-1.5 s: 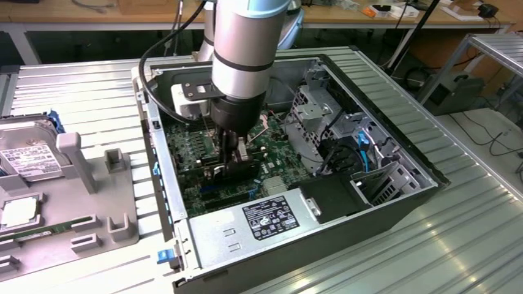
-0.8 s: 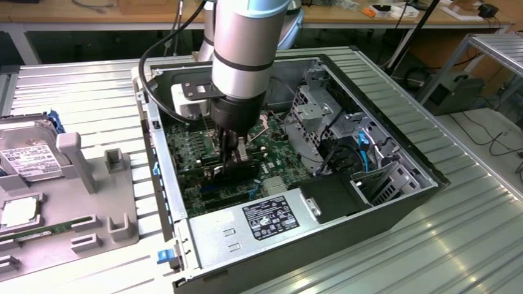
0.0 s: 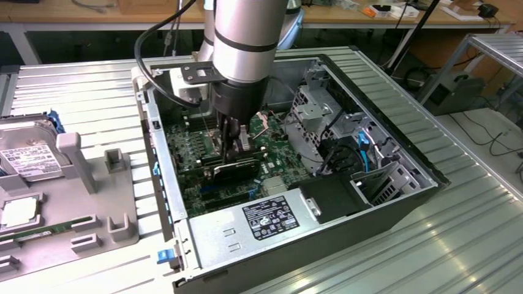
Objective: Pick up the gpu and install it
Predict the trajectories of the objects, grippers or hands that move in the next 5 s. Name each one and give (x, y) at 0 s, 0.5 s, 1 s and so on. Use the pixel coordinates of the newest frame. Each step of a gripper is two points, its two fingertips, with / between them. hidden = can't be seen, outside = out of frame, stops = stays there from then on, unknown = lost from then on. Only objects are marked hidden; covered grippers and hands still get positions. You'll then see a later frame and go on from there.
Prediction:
gripper: (275, 145)/(278, 154) (276, 148)/(277, 151) (277, 149)/(277, 150) (277, 149)/(277, 150) (277, 149)/(277, 150) (276, 150)/(277, 151) (275, 153)/(275, 154) (273, 156)/(273, 156) stops

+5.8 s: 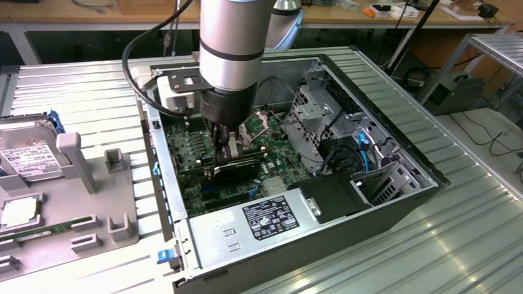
gripper: (269, 154)/(269, 154) (264, 153)/(265, 153) (258, 153)/(258, 153) (252, 152)/(252, 153) (248, 150)/(248, 150) (239, 148)/(240, 149) (236, 149)/(236, 149) (232, 149)/(232, 150) stops

